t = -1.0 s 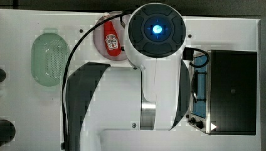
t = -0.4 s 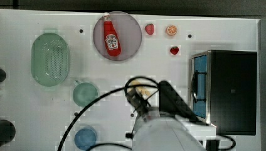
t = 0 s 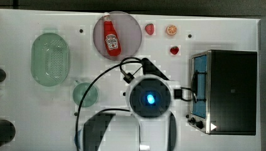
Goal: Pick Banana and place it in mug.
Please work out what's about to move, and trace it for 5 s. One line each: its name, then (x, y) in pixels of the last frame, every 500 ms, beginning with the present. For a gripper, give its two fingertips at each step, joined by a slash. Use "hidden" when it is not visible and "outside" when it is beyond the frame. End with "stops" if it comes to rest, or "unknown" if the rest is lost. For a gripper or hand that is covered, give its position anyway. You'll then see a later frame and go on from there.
yellow peeled banana: hidden hidden hidden hidden hidden hidden hidden hidden (77, 98) (83, 91) hidden
gripper: (151, 100)/(133, 83) (148, 102)/(133, 91) (145, 96)/(131, 88) (142, 95)/(130, 88) (139, 93)/(132, 89) (143, 98)/(137, 94) (149, 90)/(139, 83) (131, 100)/(120, 93) (78, 109)/(69, 102) (79, 100)/(72, 93) (90, 102)/(79, 88)

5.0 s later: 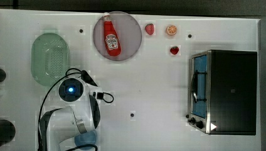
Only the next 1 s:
gripper: (90, 103)/(79, 89) (91, 99)/(79, 83) (105, 88)/(90, 65)

